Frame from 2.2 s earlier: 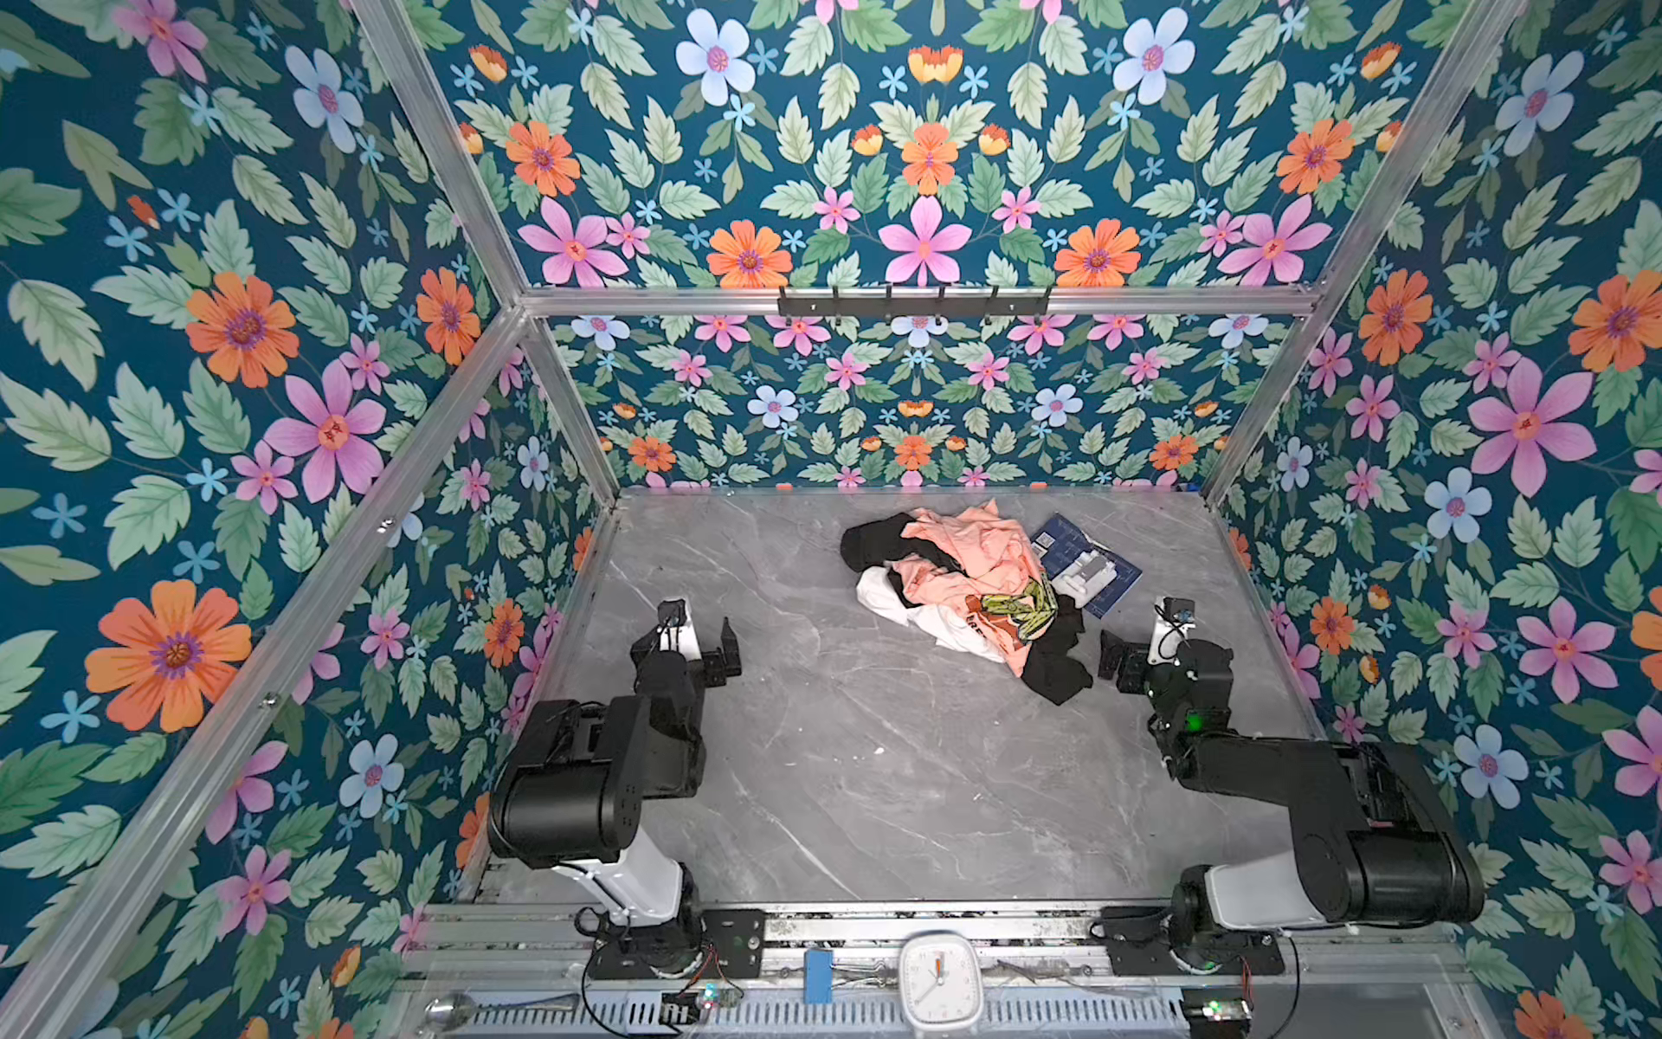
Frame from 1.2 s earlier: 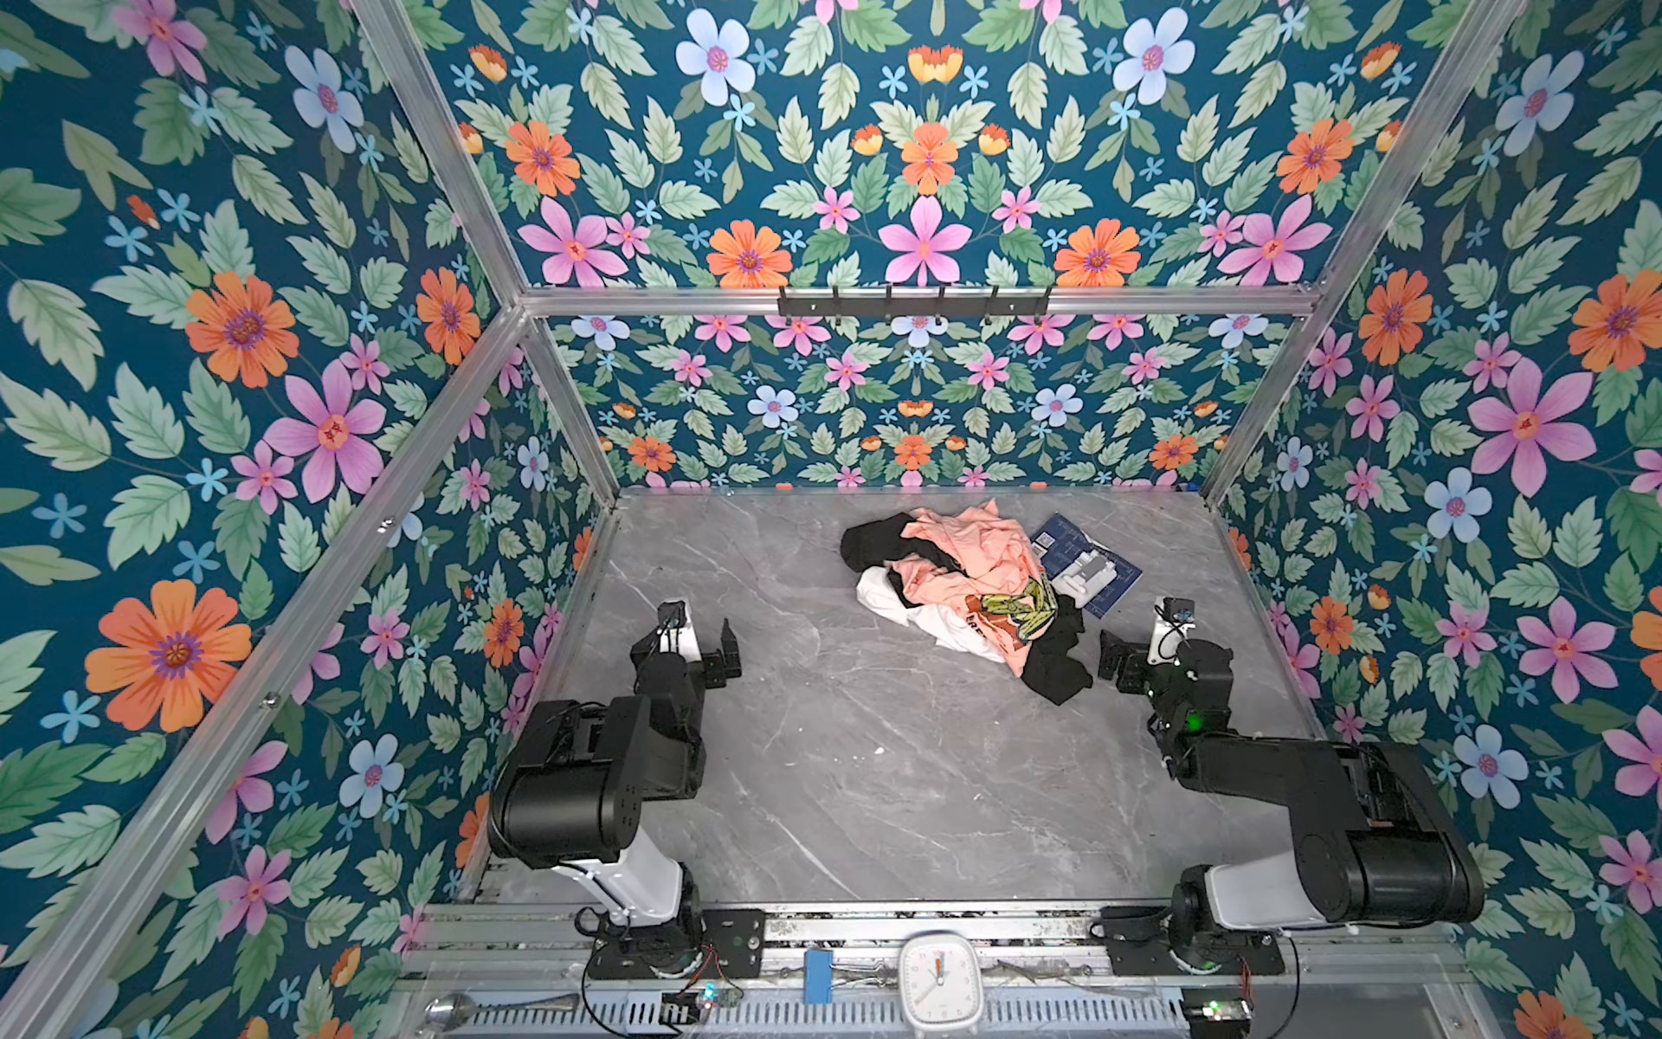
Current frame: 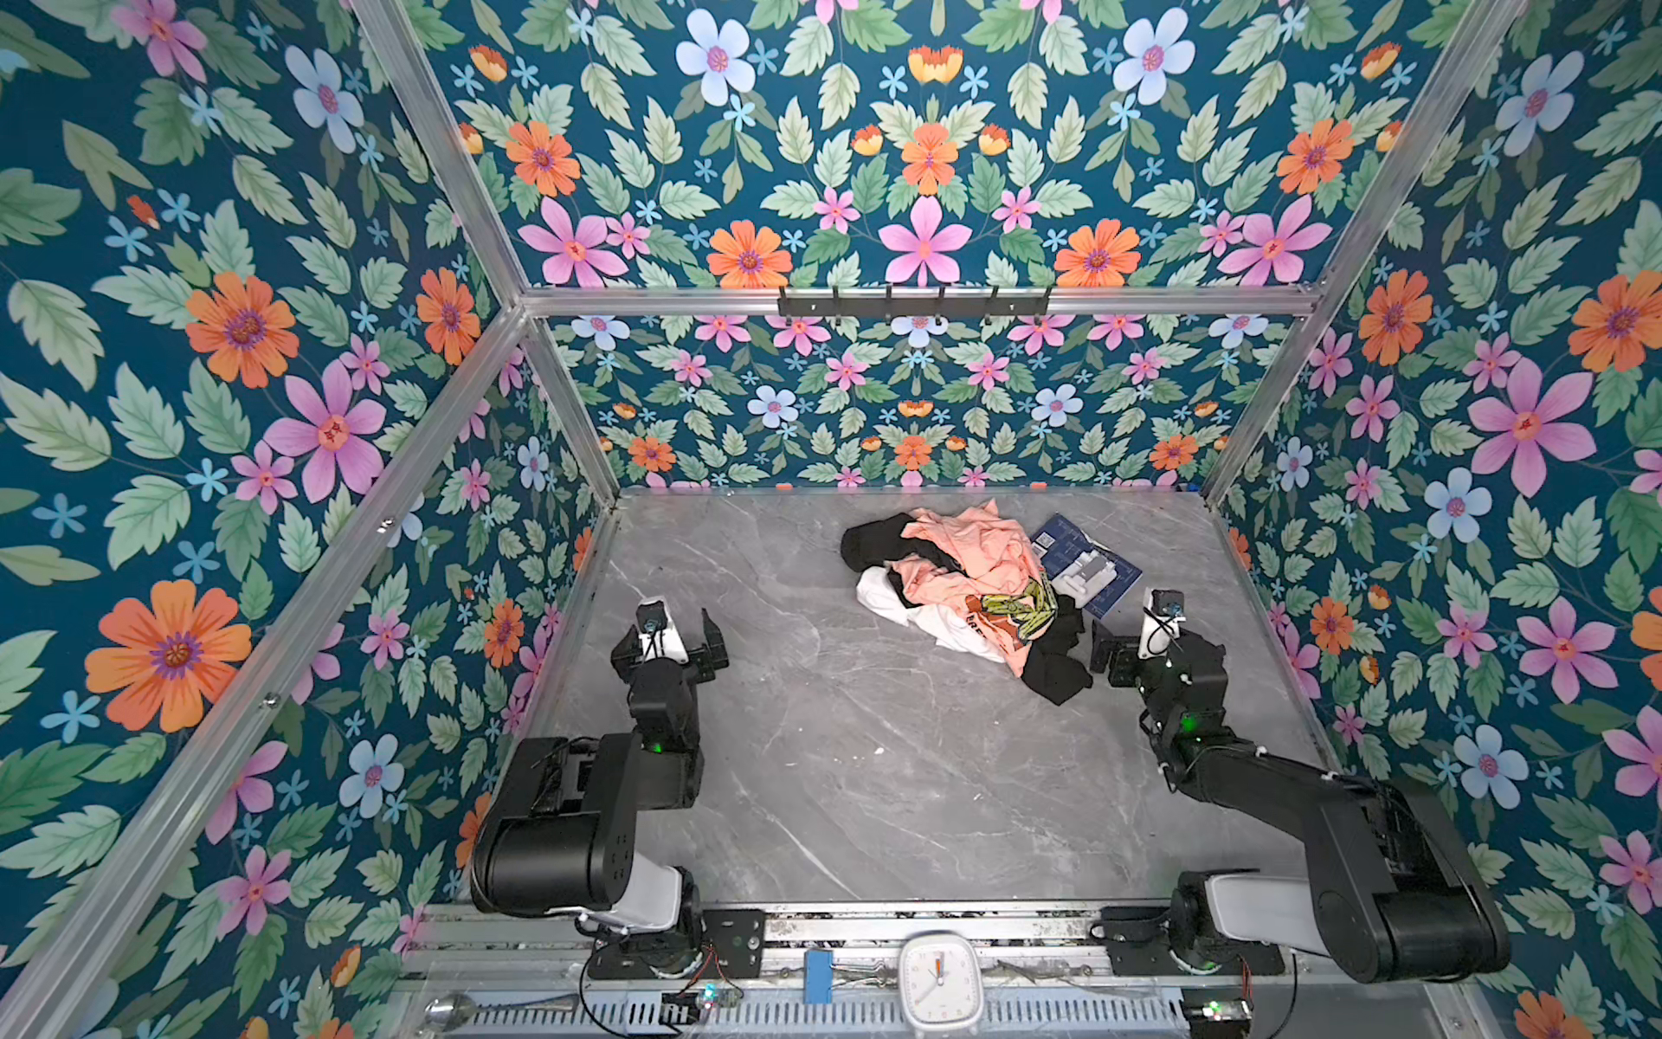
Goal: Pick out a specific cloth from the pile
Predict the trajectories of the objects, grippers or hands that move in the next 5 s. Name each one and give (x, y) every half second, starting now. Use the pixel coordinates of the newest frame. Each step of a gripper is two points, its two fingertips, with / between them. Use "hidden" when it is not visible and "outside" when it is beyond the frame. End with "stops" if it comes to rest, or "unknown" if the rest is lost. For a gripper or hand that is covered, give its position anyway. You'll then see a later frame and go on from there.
robot's left gripper: (636, 628)/(703, 614) (634, 606)/(700, 586) (708, 583)/(768, 568) (789, 576)/(843, 571) (828, 568)/(873, 566) (850, 582)/(880, 580) (865, 578)/(881, 577) (875, 575)/(876, 575) (877, 559)/(878, 559) (888, 543)/(889, 543) (894, 535)/(895, 535)
robot's right gripper: (1095, 624)/(1160, 625) (1101, 610)/(1168, 611) (1074, 600)/(1131, 610) (1000, 621)/(1053, 620) (950, 629)/(1001, 612) (928, 635)/(972, 598) (922, 634)/(964, 594) (927, 641)/(969, 601) stops

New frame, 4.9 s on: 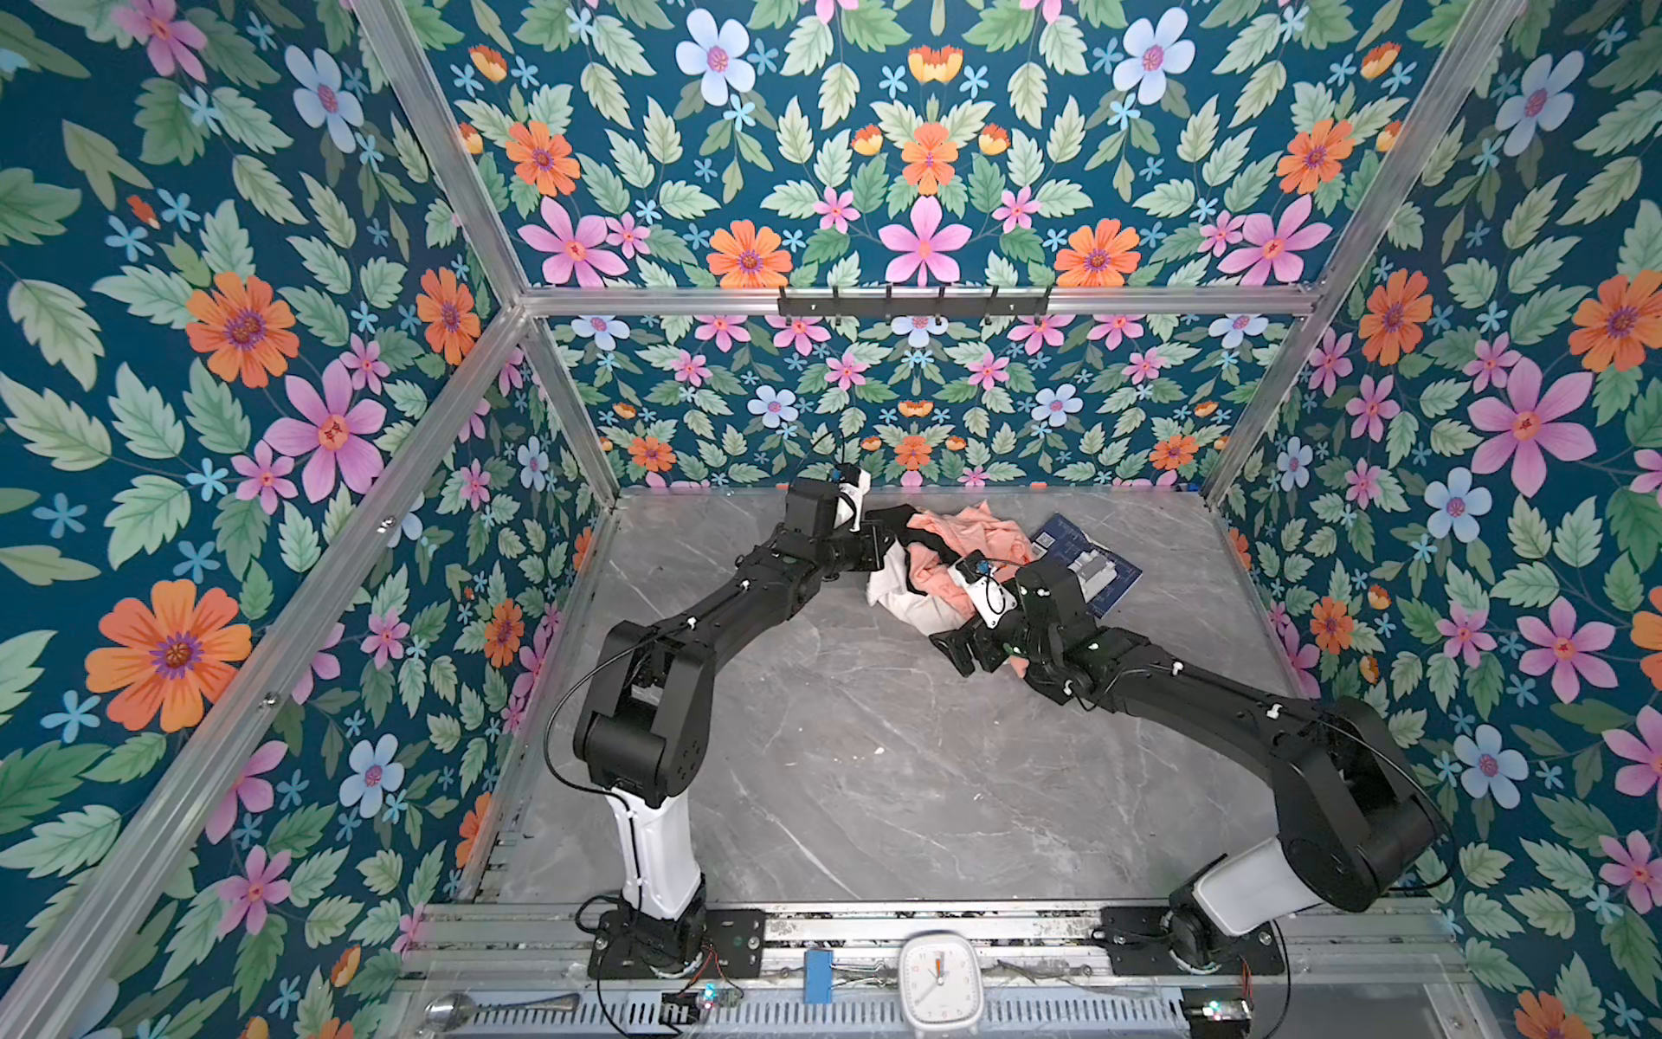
white cloth: (930, 600) (930, 597) (930, 592) (930, 584) (930, 579) (929, 576) (927, 571) (927, 566) stops
robot's left gripper: (893, 537)/(895, 537) (895, 528)/(896, 528) (897, 515)/(898, 515) (899, 500)/(900, 500) (898, 492)/(900, 492) (898, 486)/(899, 486) (900, 476)/(901, 476) (901, 468)/(902, 468) (899, 461)/(900, 461) (896, 451)/(897, 451) (898, 446)/(899, 446)

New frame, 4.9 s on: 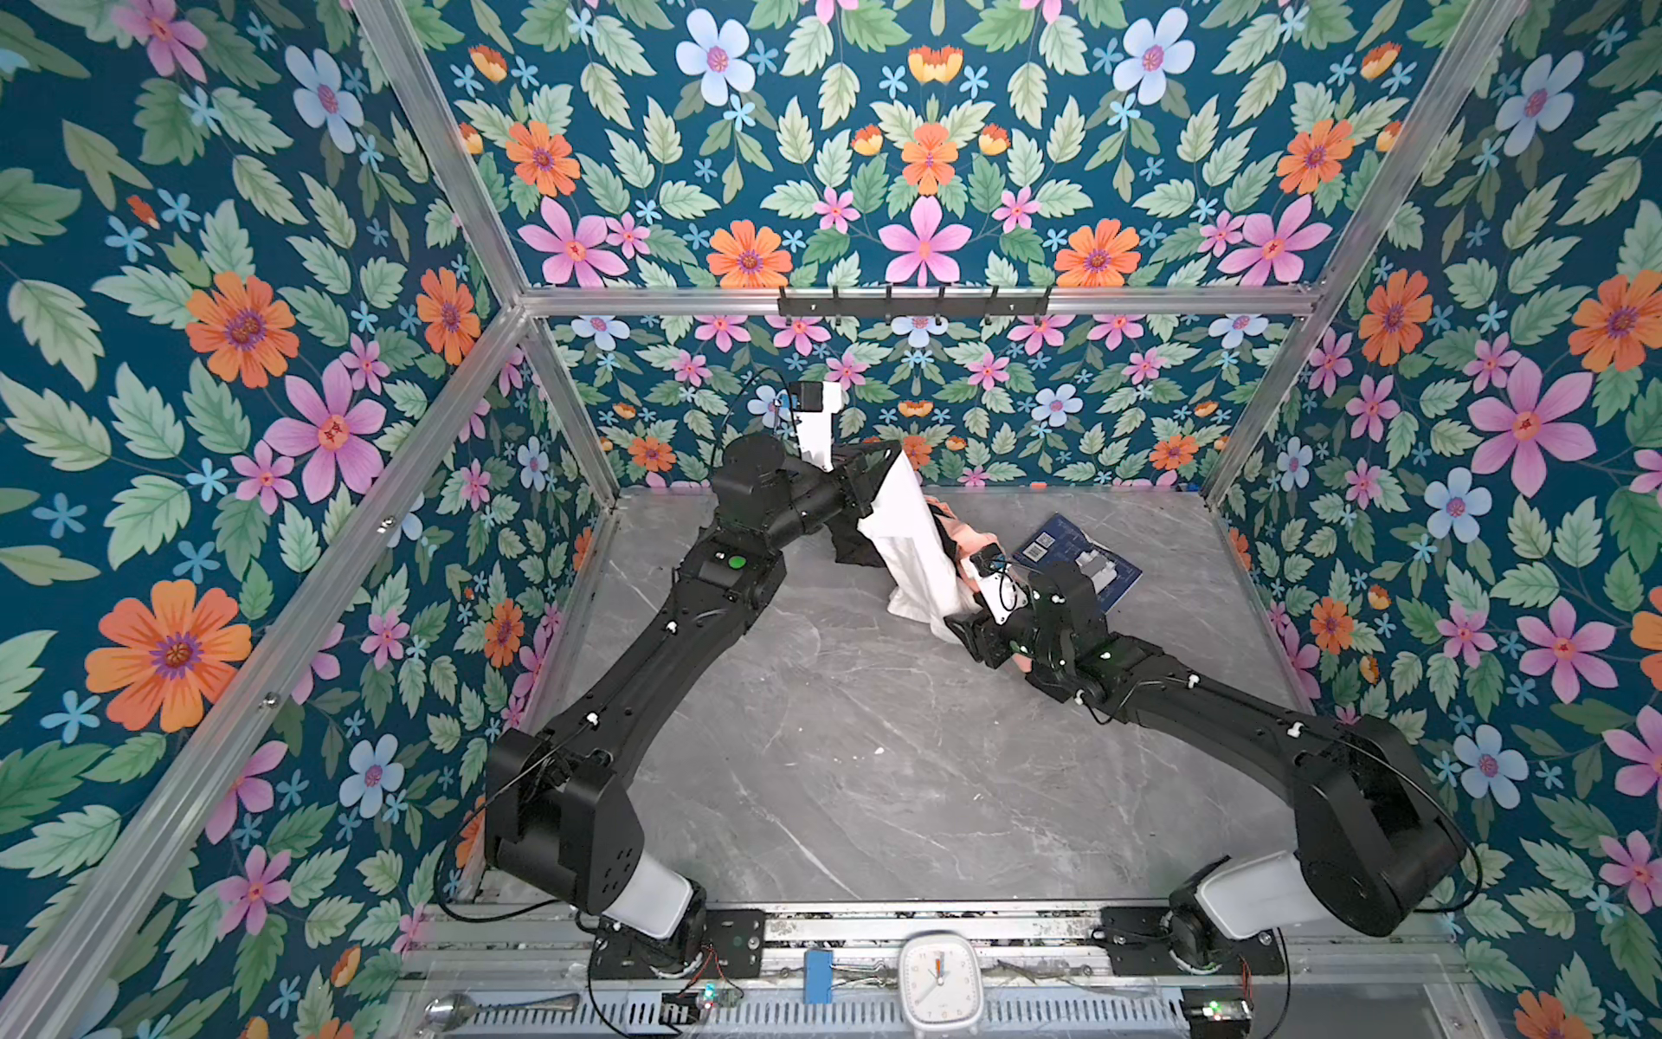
white cloth: (922, 558) (920, 562) (921, 568) (932, 581) (942, 584) (942, 576) (936, 565) (929, 551) (921, 546) (913, 535) (906, 521)
robot's left gripper: (898, 444)/(899, 444) (898, 448)/(899, 448) (899, 455)/(900, 455) (897, 460)/(898, 460) (897, 452)/(898, 452) (896, 436)/(897, 437) (877, 421)/(878, 421) (875, 387)/(876, 387) (869, 362)/(870, 363) (857, 357)/(859, 357) (842, 341)/(844, 341)
robot's right gripper: (946, 620)/(974, 599) (948, 608)/(949, 606) (954, 592)/(956, 591) (962, 573)/(964, 571) (972, 552)/(974, 550) (971, 538)/(973, 536) (965, 539)/(967, 537) (964, 516)/(966, 514) (967, 498)/(969, 496) stops

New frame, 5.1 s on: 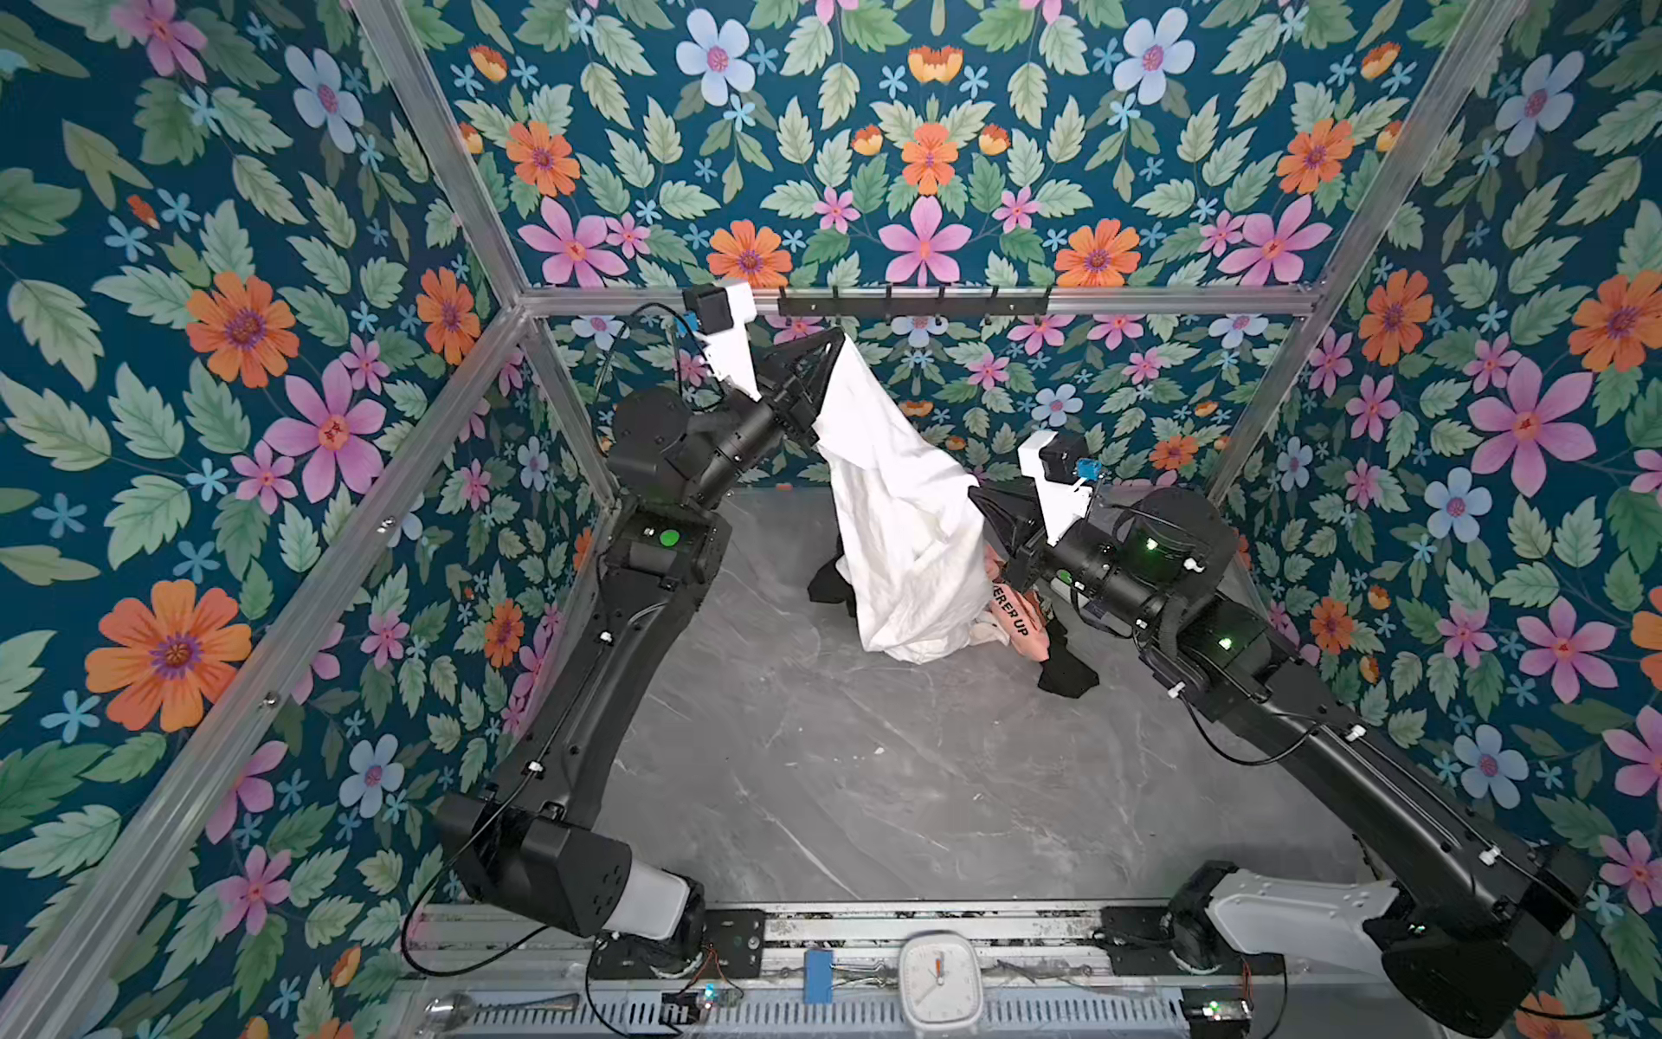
white cloth: (904, 517) (896, 504) (888, 496) (875, 509) (862, 522) (795, 560) (713, 605) (685, 655) (717, 692) (719, 695) (704, 699)
pink printed shirt: (984, 597) (984, 603) (979, 610) (968, 631) (958, 651) (947, 656) (936, 658) stops
black cloth: (950, 618) (948, 626) (945, 629) (945, 645) (945, 662) stops
robot's left gripper: (838, 331)/(839, 331) (824, 296)/(826, 296) (820, 265)/(822, 265) (825, 237)/(827, 238) (799, 252)/(801, 252) (716, 264)/(718, 264) (593, 316)/(596, 317) (623, 429)/(626, 428) (660, 555)/(662, 555) (625, 622)/(626, 621) (547, 653)/(548, 651)
robot's right gripper: (970, 489)/(974, 486) (973, 455)/(977, 452) (969, 431)/(973, 428) (973, 416)/(977, 413) (935, 450)/(938, 446) (843, 500)/(845, 495) (723, 545)/(725, 540) (721, 585)/(723, 583) (766, 628)/(773, 621) (822, 637)/(845, 612) (891, 620)/(918, 594)

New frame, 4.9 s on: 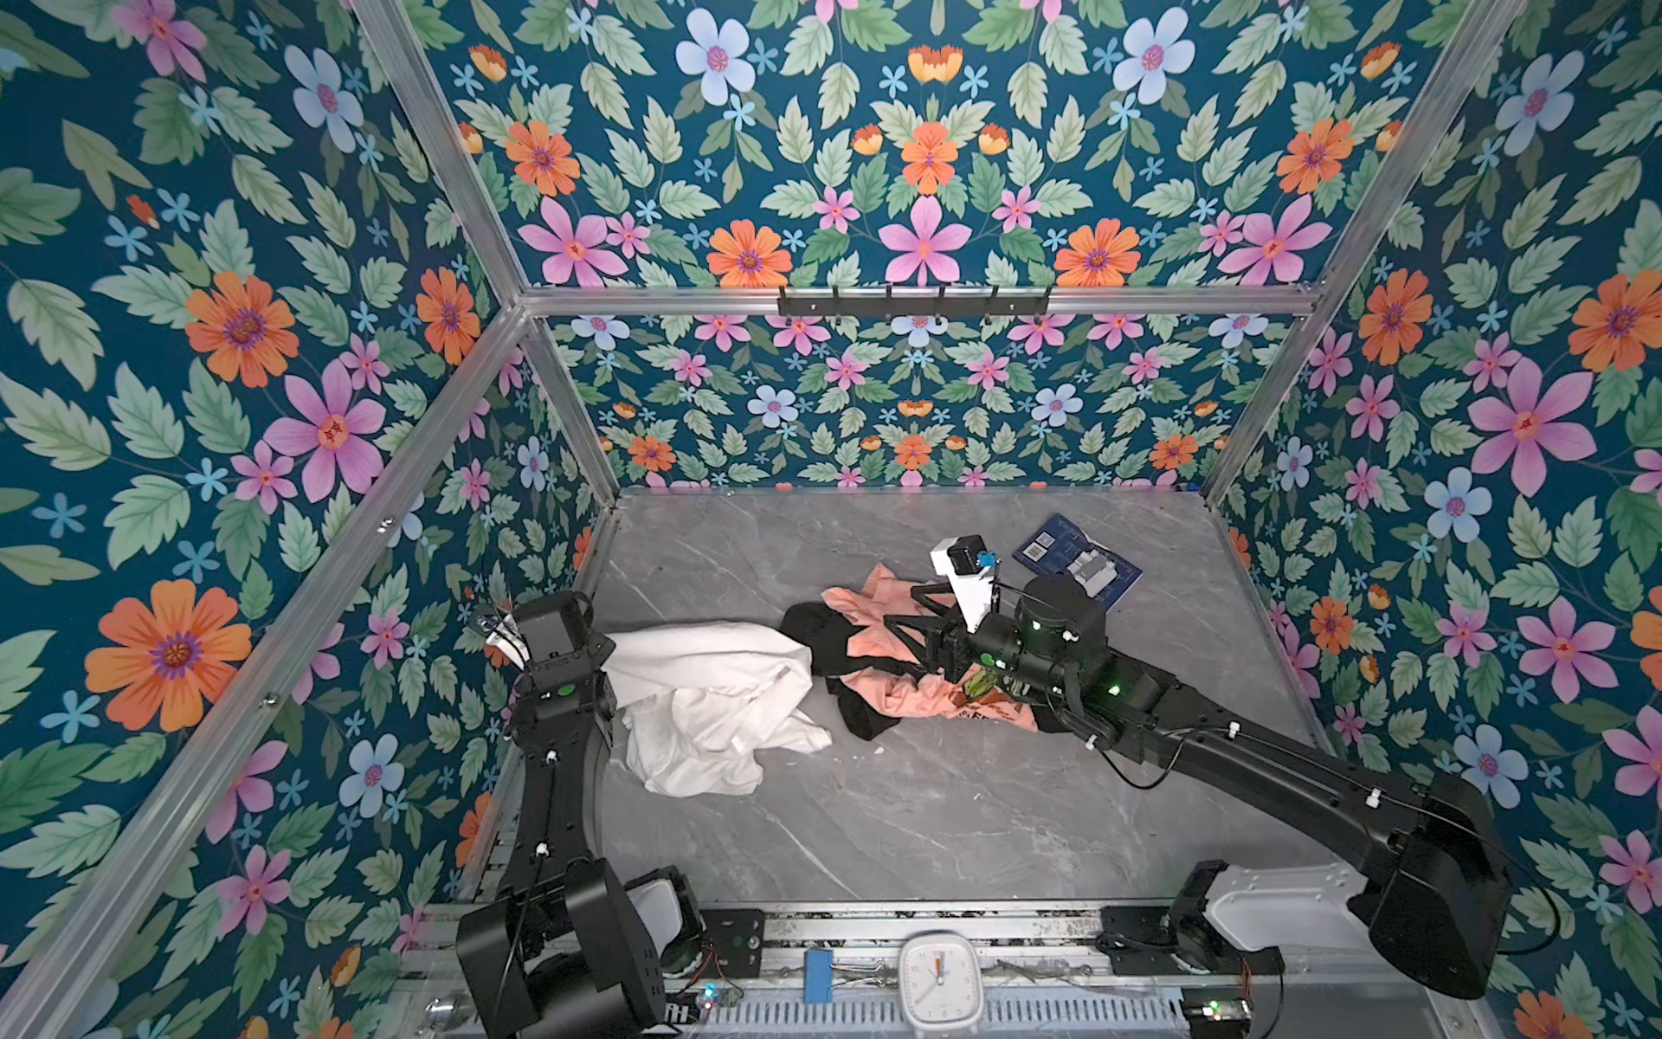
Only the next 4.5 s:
white cloth: (706, 699) (697, 701) (690, 701) (688, 701) (669, 704) (631, 712) stops
robot's left gripper: (561, 649)/(562, 648) (509, 668)/(523, 646) (703, 637)/(749, 611) (728, 707)/(781, 672) (714, 734)/(761, 696) (656, 680)/(715, 642) (619, 640)/(681, 621) (651, 623)/(710, 619) stops
robot's right gripper: (885, 619)/(911, 593) (903, 625)/(930, 599) (924, 645)/(955, 615) (945, 651)/(981, 623) (955, 655)/(992, 626) (1060, 644)/(1123, 631) (1117, 653)/(1182, 660) (1106, 636)/(1168, 641) stops

